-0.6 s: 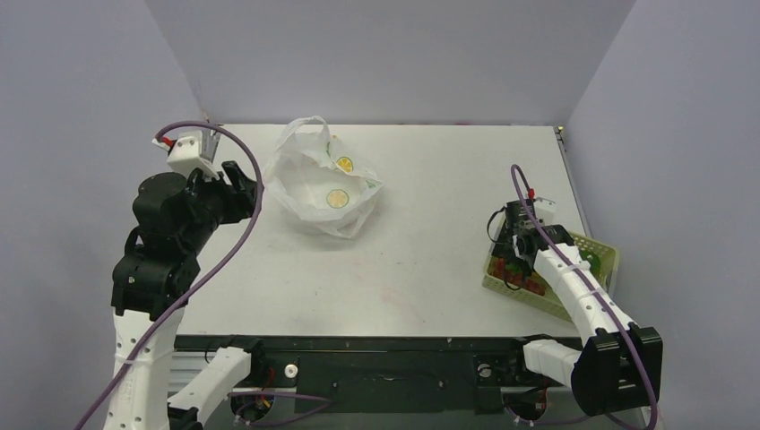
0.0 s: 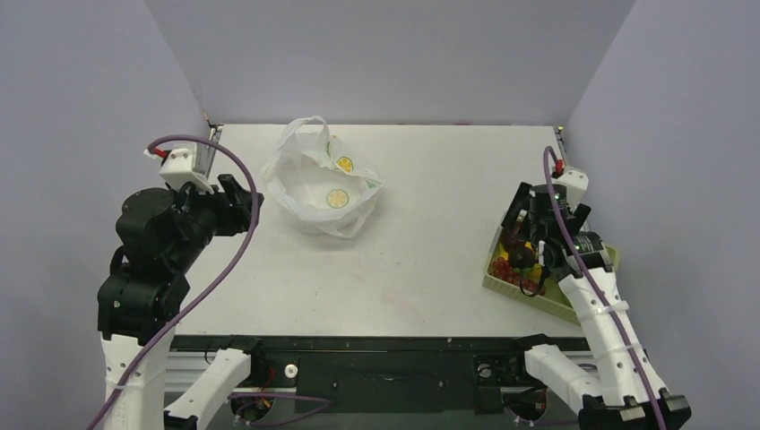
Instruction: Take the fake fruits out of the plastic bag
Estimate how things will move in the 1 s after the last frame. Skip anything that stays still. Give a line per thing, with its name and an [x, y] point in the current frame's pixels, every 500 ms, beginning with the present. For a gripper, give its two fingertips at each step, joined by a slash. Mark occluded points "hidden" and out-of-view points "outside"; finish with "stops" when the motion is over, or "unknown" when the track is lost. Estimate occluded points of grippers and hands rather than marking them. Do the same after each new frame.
robot's left gripper: [234, 195]/[258, 194] [214, 200]/[239, 200] [198, 192]/[224, 192]
robot's right gripper: [515, 216]/[549, 231] [556, 191]/[591, 212] [576, 200]/[611, 223]

